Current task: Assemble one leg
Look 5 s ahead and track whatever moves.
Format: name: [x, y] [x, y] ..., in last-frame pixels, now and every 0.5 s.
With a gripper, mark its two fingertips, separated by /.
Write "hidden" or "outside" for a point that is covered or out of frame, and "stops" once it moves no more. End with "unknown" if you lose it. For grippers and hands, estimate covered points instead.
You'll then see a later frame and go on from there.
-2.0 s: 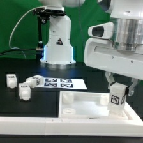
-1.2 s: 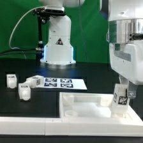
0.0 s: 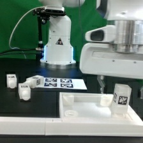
gripper: [108, 94]/[136, 97] [115, 96]/[131, 98] [118, 96]/[128, 100] [128, 97]/[132, 101] [122, 96]/[133, 103] [110, 96]/[137, 102] [111, 97]/[133, 101] [117, 98]/[126, 101] [121, 98]/[121, 102] [117, 97]/[124, 103] [110, 97]/[132, 103]

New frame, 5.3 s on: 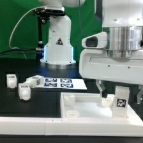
gripper: [106, 98]/[134, 102] [110, 99]/[126, 101] [113, 99]/[123, 102] [118, 99]/[121, 104] [116, 98]/[124, 105] [111, 97]/[134, 104] [109, 98]/[131, 101] [115, 98]/[125, 101] [120, 98]/[123, 102] [124, 98]/[125, 104] [120, 98]/[139, 104]

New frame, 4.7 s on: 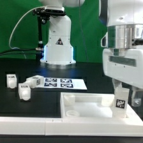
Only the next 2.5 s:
gripper: [121, 97]/[133, 104] [118, 98]/[139, 104] [111, 98]/[134, 102] [117, 99]/[127, 101] [121, 98]/[124, 102] [122, 98]/[121, 102]

